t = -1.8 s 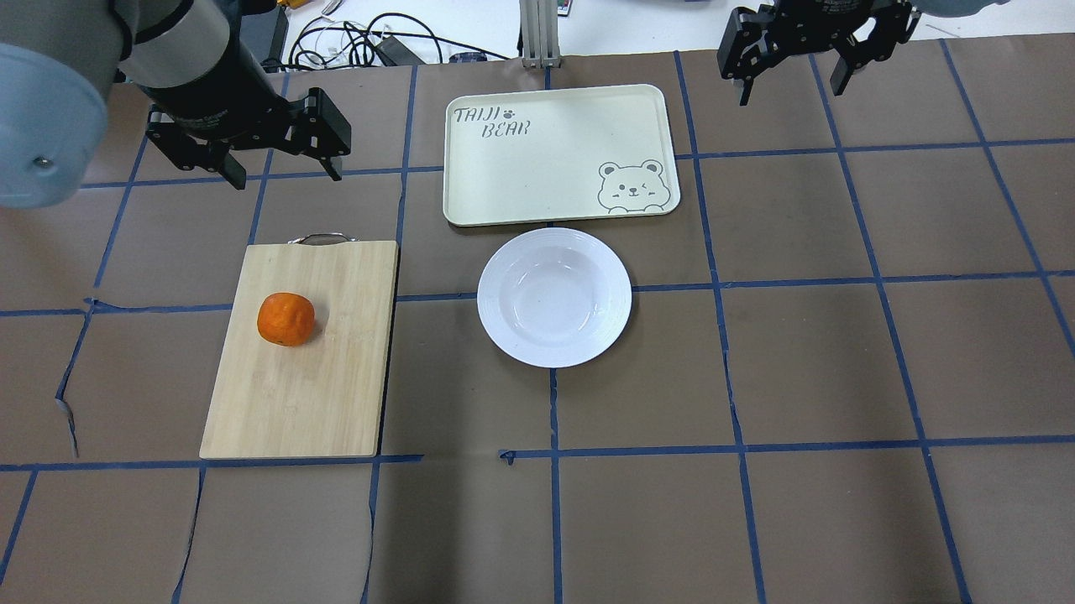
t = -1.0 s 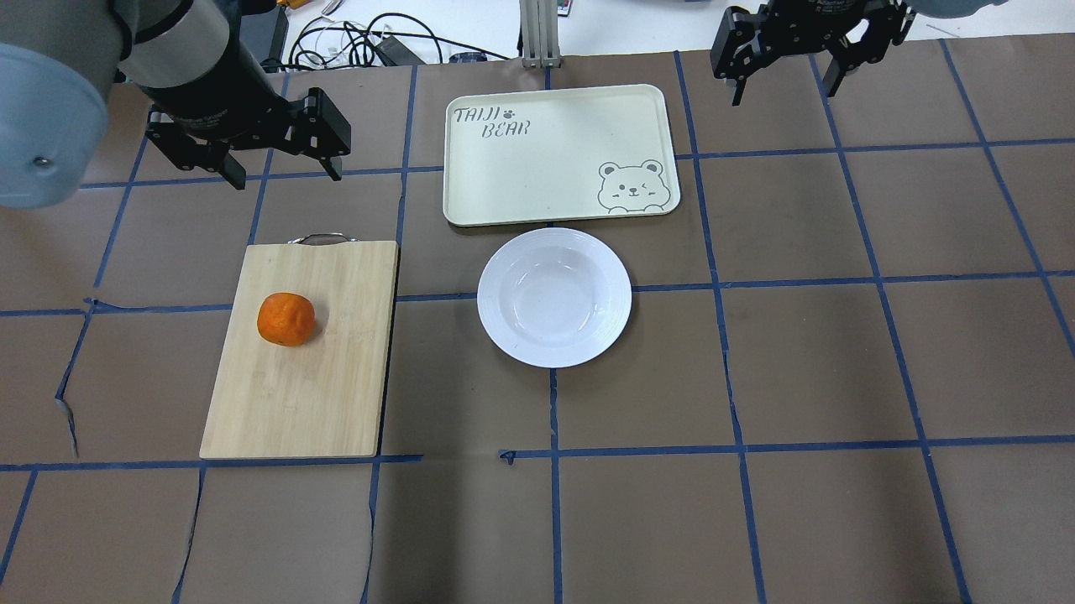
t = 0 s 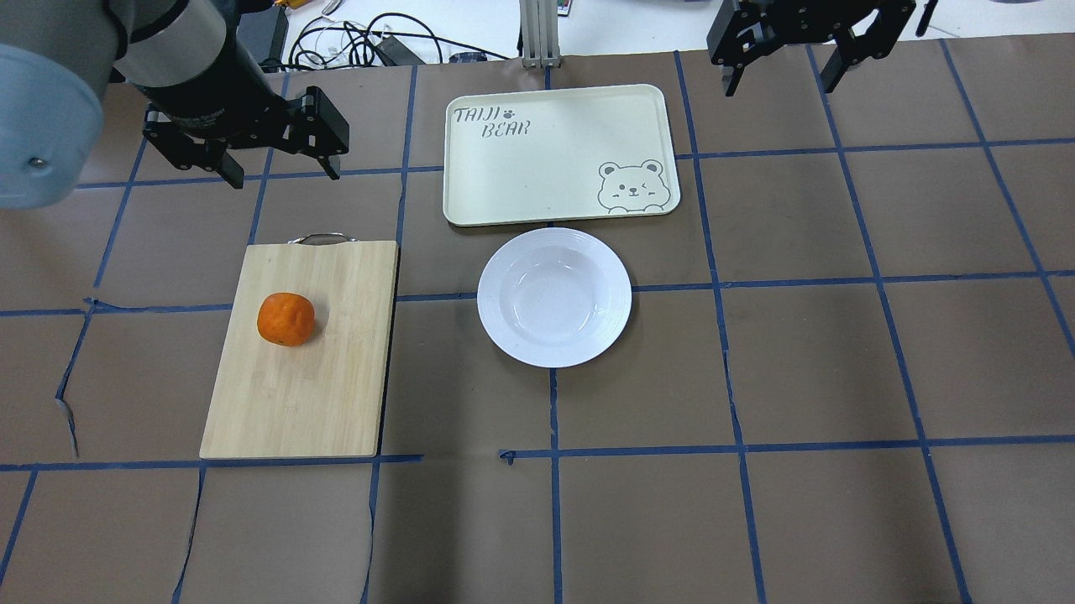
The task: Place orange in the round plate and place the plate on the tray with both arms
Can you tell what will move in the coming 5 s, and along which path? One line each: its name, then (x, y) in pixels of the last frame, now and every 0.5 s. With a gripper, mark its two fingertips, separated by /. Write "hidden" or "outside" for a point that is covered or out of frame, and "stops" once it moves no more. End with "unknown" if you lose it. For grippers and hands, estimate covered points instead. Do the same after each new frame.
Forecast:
orange: (286, 319) (286, 319) (286, 319) (286, 319) (286, 319) (286, 319) (286, 319) (286, 319) (286, 319) (286, 316) (297, 276)
robot's left gripper: (244, 182)/(332, 172) (244, 182)/(331, 172) (244, 182)/(332, 172) (245, 182)/(332, 172) (243, 181)/(330, 173) (243, 226)/(324, 219) (233, 312)/(301, 307) (248, 334)/(310, 332) (257, 324)/(316, 324) (260, 316)/(308, 316) (267, 279)/(312, 275)
robot's right gripper: (731, 89)/(821, 87) (743, 87)/(837, 81) (738, 114)/(829, 109) (737, 118)/(827, 112) (737, 121)/(826, 115) stops

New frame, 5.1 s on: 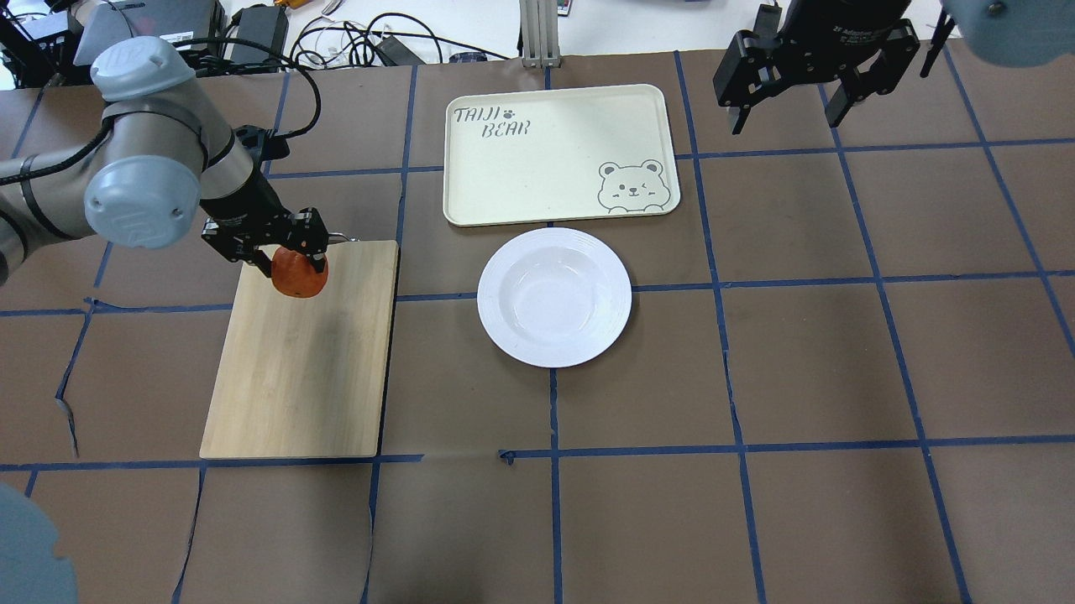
orange: (299, 270) (402, 257) (500, 250) (542, 273) (561, 278) (563, 277) (564, 276) (567, 275) (569, 273) (568, 274) (554, 282)
robot's left gripper: (273, 275)/(318, 270) (377, 265)/(419, 245) (497, 261)/(529, 228) (537, 296)/(566, 262) (518, 275)/(558, 229) (430, 227)/(482, 187) (326, 181)/(403, 158) (277, 178)/(364, 166) (254, 180)/(343, 170) stops
robot's right gripper: (737, 127)/(825, 121) (737, 126)/(825, 121) (736, 126)/(825, 121) (736, 120)/(825, 116) (743, 102)/(836, 96) (708, 138)/(788, 136) (646, 168)/(710, 177) (633, 235)/(688, 244) (614, 262)/(668, 274) (598, 284)/(651, 297) (585, 296)/(633, 307)

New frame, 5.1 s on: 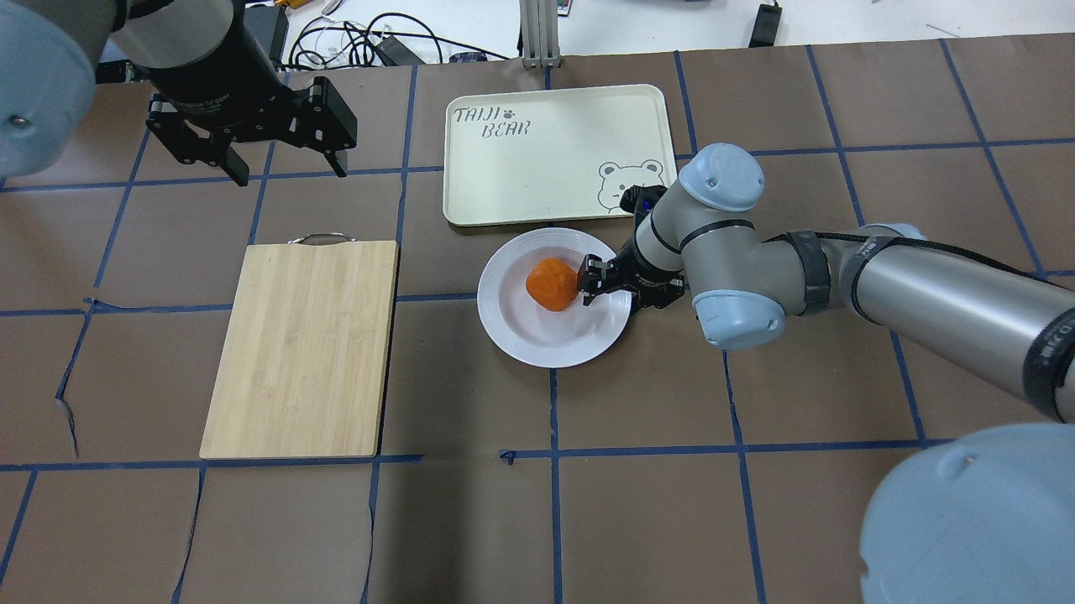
orange: (553, 284) (554, 279) (550, 265) (545, 241) (537, 192) (540, 134) (545, 116) (550, 120) (558, 117) (567, 112) (568, 111)
white round plate: (554, 297) (552, 296) (555, 283) (560, 260) (561, 210) (566, 147) (570, 128) stops
robot's right gripper: (586, 297)/(631, 308) (594, 303)/(612, 309) (597, 290)/(608, 293) (604, 260)/(609, 262) (606, 217)/(610, 218) (610, 146)/(614, 148) (609, 130)/(613, 131) (615, 137)/(622, 141) (633, 124)/(677, 142) (705, 124)/(770, 132) (742, 102)/(826, 110)

